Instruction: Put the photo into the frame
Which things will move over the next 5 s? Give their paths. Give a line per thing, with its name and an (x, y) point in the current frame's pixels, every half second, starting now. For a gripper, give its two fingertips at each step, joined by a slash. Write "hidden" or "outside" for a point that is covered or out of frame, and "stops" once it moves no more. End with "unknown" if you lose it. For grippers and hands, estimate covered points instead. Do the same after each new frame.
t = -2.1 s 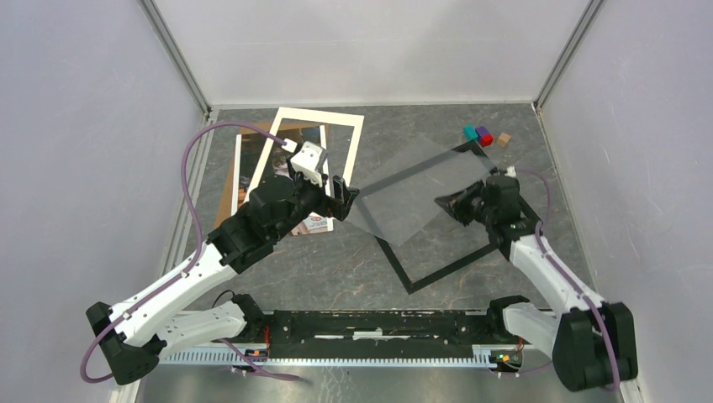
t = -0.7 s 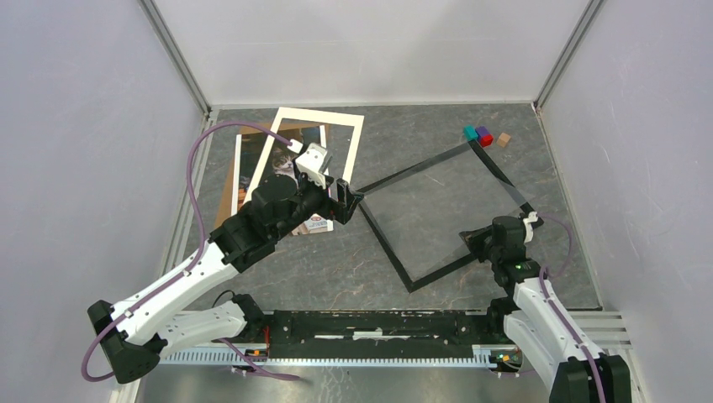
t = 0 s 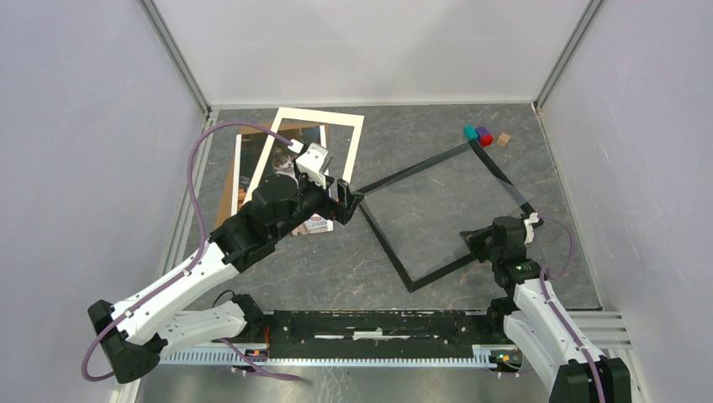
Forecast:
robot's right gripper: (462, 233)/(462, 233) (464, 229)/(464, 229) (463, 228)/(463, 228) (463, 232)/(463, 232) (466, 230)/(466, 230) (464, 232)/(464, 232) (462, 235)/(462, 235) (461, 238)/(461, 238) (459, 237)/(459, 237) (454, 233)/(465, 246) (468, 215)/(493, 227)

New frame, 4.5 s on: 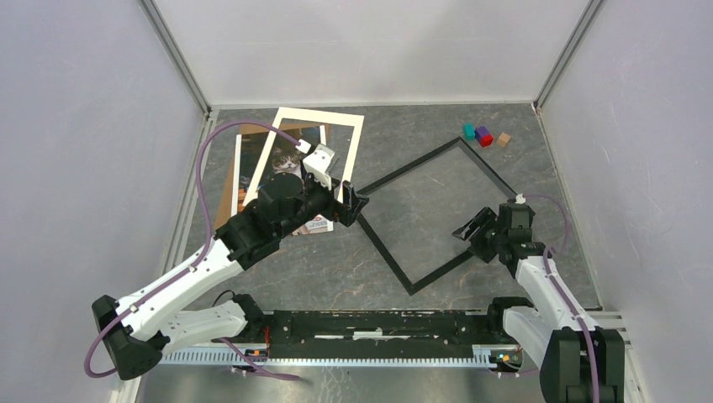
robot's left gripper: (341, 181)/(368, 196) (341, 181)/(368, 197) (359, 203)/(384, 216) (332, 217)/(359, 214) (308, 236)/(331, 222) (314, 240)/(336, 225) (318, 242)/(340, 226) (332, 242)/(350, 226) (361, 238)/(371, 220) (374, 246)/(382, 226) (378, 248)/(383, 227)
robot's right gripper: (454, 233)/(467, 246) (469, 209)/(495, 221) (461, 174)/(487, 177) (393, 227)/(413, 214) (397, 273)/(408, 260) (394, 272)/(403, 262) (392, 270)/(397, 265) (395, 264)/(395, 264) (392, 256)/(392, 256) stops

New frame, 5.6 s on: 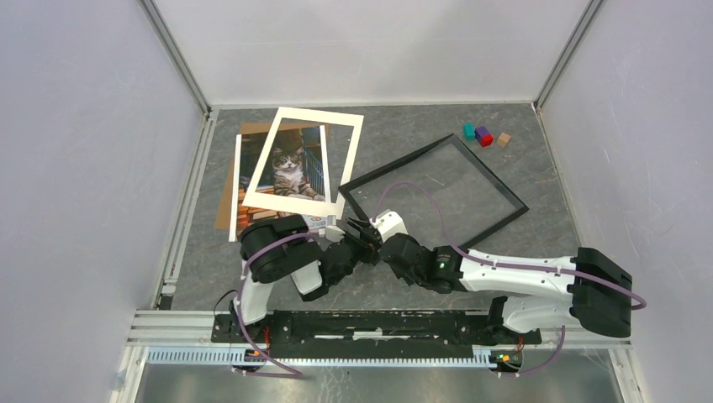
robot's left gripper: (390, 240)/(393, 222) (384, 229)/(388, 216) (386, 226)/(391, 219) (389, 225)/(393, 221) (386, 223)/(390, 219) (381, 220)/(384, 216) (381, 233)/(386, 226) (379, 239)/(384, 231) stops
robot's right gripper: (393, 256)/(393, 256) (392, 256)/(392, 256) (389, 260)/(393, 256) (391, 255)/(413, 241) (437, 237)/(469, 232) (473, 202)/(503, 204) (479, 218)/(512, 222) (466, 201)/(496, 203) (451, 131)/(469, 128) (448, 140)/(457, 139) (446, 142)/(453, 140)

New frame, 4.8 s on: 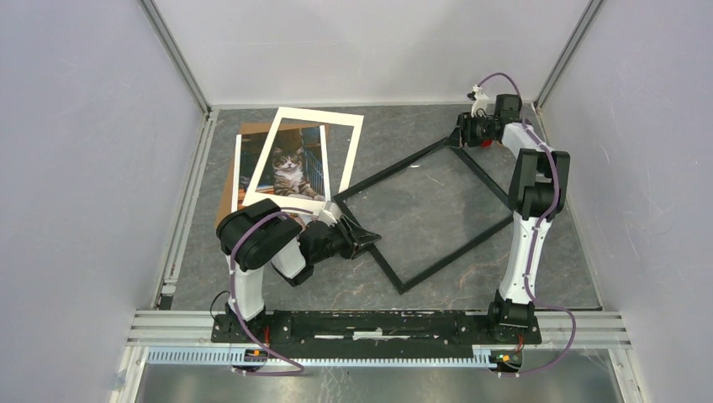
robot's left gripper: (376, 241)/(381, 235) (376, 241)/(381, 235) (375, 241)/(381, 235) (375, 241)/(382, 235) (374, 237)/(385, 227) (374, 235)/(383, 226) (368, 232)/(376, 226) (367, 235)/(374, 230) (368, 237)/(374, 233) (365, 233)/(373, 228) (361, 228)/(374, 221)
robot's right gripper: (445, 143)/(454, 142) (448, 143)/(452, 142) (449, 143)/(453, 142) (451, 140)/(451, 140) (456, 138)/(456, 138) (457, 145)/(457, 145) (459, 153)/(461, 152) (462, 159)/(469, 156) (461, 161)/(469, 159) (464, 163)/(470, 162) (463, 164)/(466, 164)

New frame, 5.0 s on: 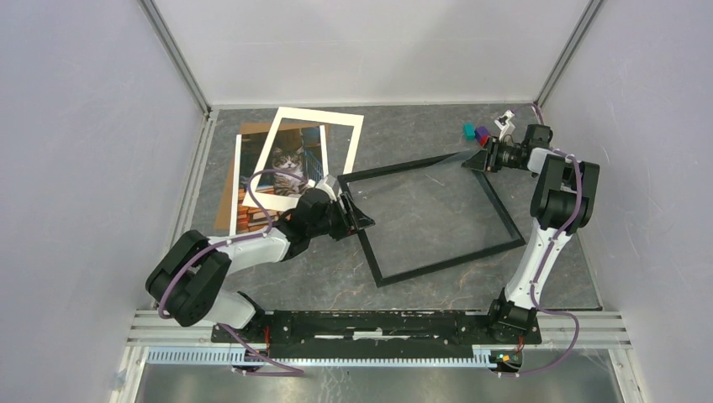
clear plastic sheet: (429, 213) (433, 208) (432, 209) (433, 210) (429, 194) (426, 178) (391, 163) (393, 199) (410, 225) stops
robot's left gripper: (361, 228)/(374, 221) (369, 212)/(374, 209) (363, 205)/(366, 202) (362, 207)/(365, 204) (357, 213)/(360, 210) (342, 221)/(358, 207) (321, 181)/(341, 177) (304, 185)/(329, 180) (320, 238)/(342, 228) (322, 236)/(341, 224) (319, 224)/(340, 213)
robot's right gripper: (463, 164)/(466, 164) (463, 165)/(464, 165) (456, 167)/(456, 167) (455, 160)/(455, 160) (470, 139)/(470, 139) (463, 97)/(463, 97) (413, 91)/(413, 91) (423, 162)/(423, 162) (428, 193)/(431, 196) (424, 229)/(433, 233) (433, 211)/(433, 211)

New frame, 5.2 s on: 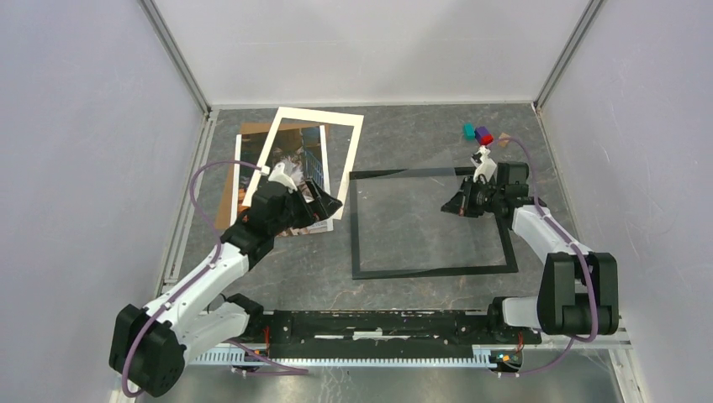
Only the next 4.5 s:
robot's left gripper: (317, 211)/(340, 202) (320, 229)/(343, 219) (324, 230)/(346, 221) stops
robot's right gripper: (443, 207)/(443, 207) (457, 201)/(457, 201) (462, 203)/(462, 203) (466, 201)/(466, 201) stops

